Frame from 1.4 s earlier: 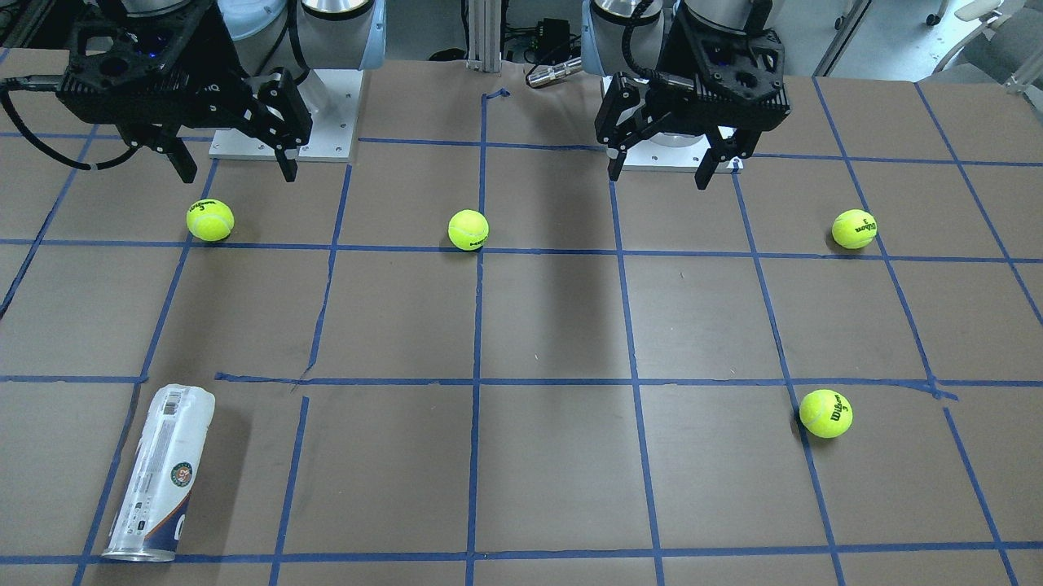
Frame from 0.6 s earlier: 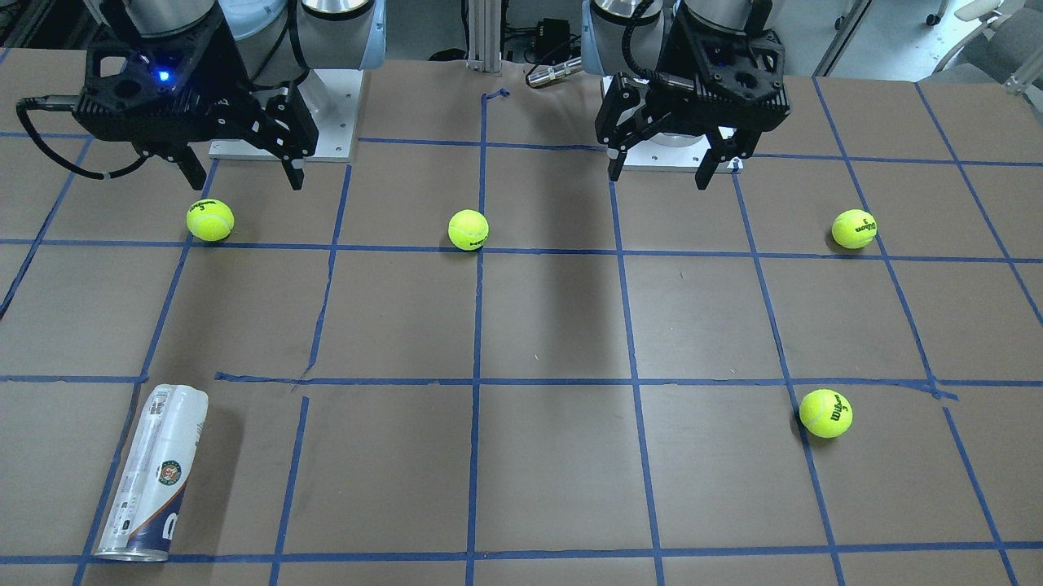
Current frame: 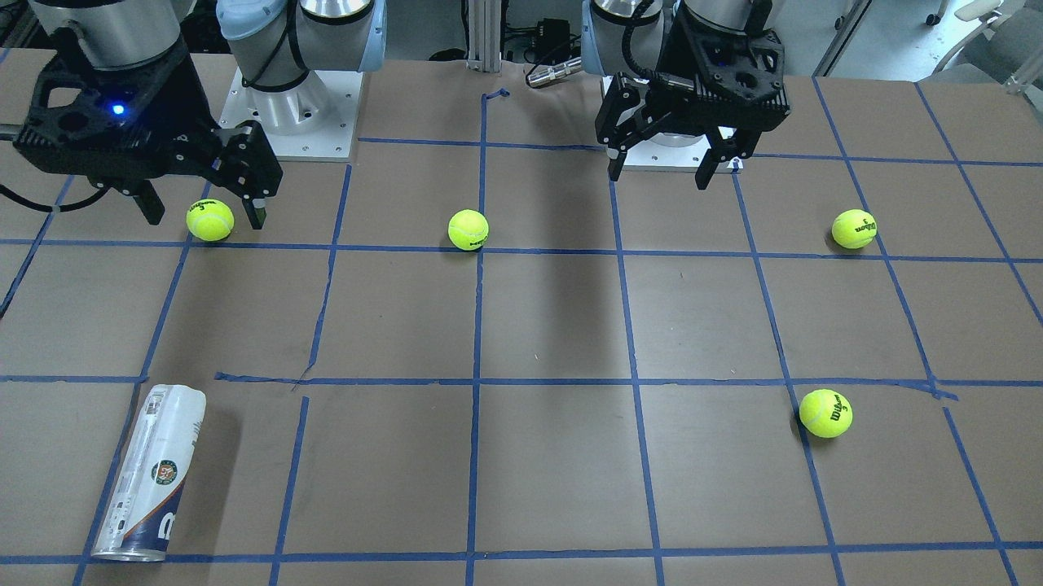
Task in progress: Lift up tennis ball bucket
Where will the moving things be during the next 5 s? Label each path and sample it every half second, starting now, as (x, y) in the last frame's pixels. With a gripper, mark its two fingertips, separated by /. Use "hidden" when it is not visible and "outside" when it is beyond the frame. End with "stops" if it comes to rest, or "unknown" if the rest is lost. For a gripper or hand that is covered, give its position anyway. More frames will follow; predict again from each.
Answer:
white and blue tennis ball can: (152, 472) (152, 472) (152, 472) (152, 472) (152, 472) (154, 472) (159, 473) (161, 477) (238, 461) (345, 434) (440, 411)
robot's right gripper: (260, 225)/(167, 221) (197, 281)/(107, 270) (183, 386)/(99, 372) (161, 482)/(82, 467) (143, 533)/(69, 518) (162, 541)/(93, 527) (173, 540)/(109, 528) (179, 542)/(126, 537) (274, 513)/(219, 532) (438, 434)/(404, 475) (508, 391)/(499, 437)

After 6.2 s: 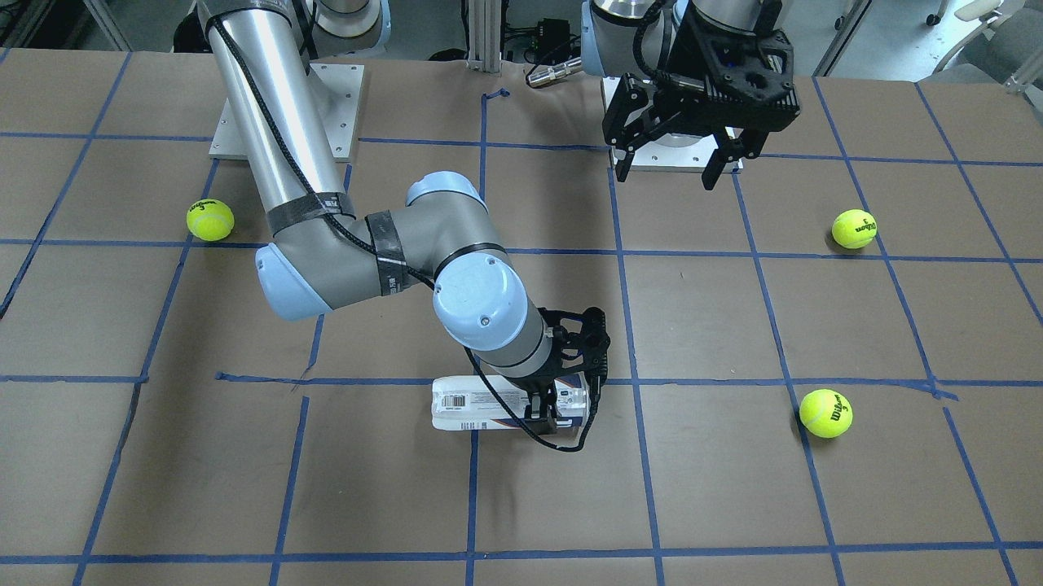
white and blue tennis ball can: (510, 400) (510, 400) (510, 400) (510, 400) (509, 400) (506, 399) (523, 409) (549, 424) (571, 437) (575, 439) (579, 442)
robot's left gripper: (702, 188)/(624, 181) (716, 235)/(645, 224) (683, 336)/(624, 322) (630, 384)/(582, 373) (577, 394)/(541, 385) (555, 393)/(541, 390) (531, 386)/(528, 385) (551, 399)/(547, 399) (554, 412)/(549, 411) (558, 420)/(553, 419) (562, 418)/(543, 415)
robot's right gripper: (554, 352)/(555, 413) (498, 381)/(486, 448) (369, 349)/(317, 411) (301, 229)/(216, 259) (289, 216)/(195, 222) (279, 230)/(185, 229) stops

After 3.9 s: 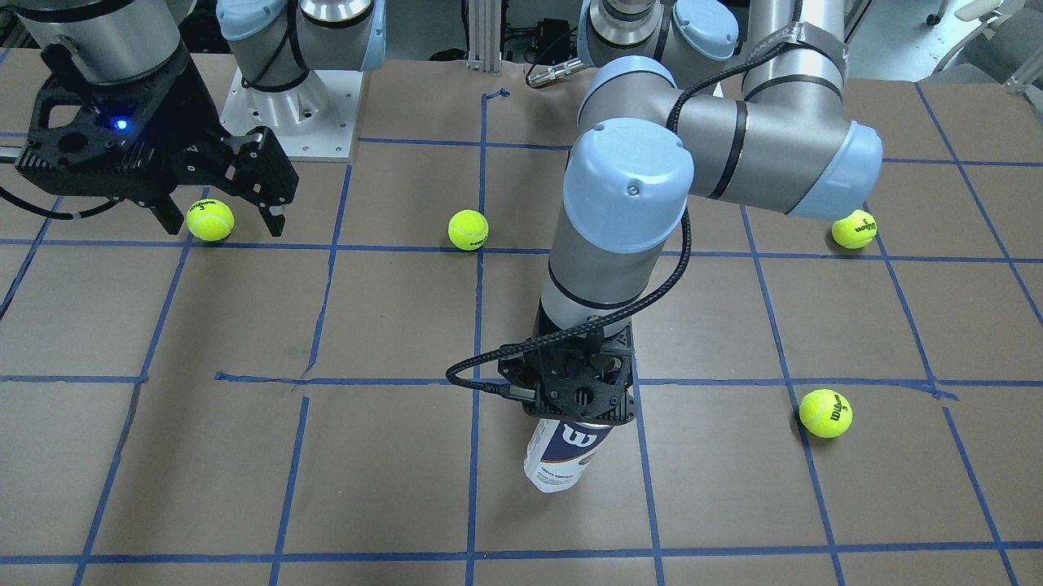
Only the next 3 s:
robot's left gripper: (555, 407)/(551, 407) (556, 421)/(552, 420) (560, 418)/(548, 417) (585, 392)/(522, 382) (627, 269)/(545, 257) (655, 212)/(577, 203) (704, 209)/(623, 202)

